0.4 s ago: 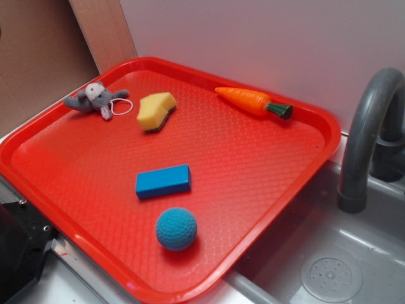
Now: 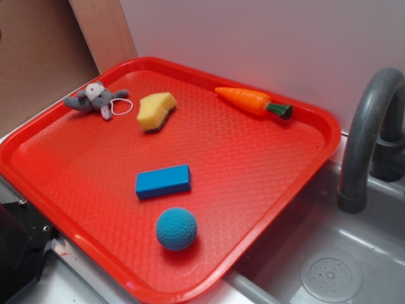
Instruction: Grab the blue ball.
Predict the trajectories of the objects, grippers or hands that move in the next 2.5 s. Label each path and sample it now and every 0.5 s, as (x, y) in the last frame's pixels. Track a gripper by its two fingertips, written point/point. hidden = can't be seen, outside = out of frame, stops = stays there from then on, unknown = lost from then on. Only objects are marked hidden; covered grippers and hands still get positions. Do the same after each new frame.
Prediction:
robot's right gripper: outside (26, 62)/(35, 86) (99, 117)/(116, 150) (149, 167)/(168, 205) (156, 211)/(172, 255) (167, 223)/(182, 251)

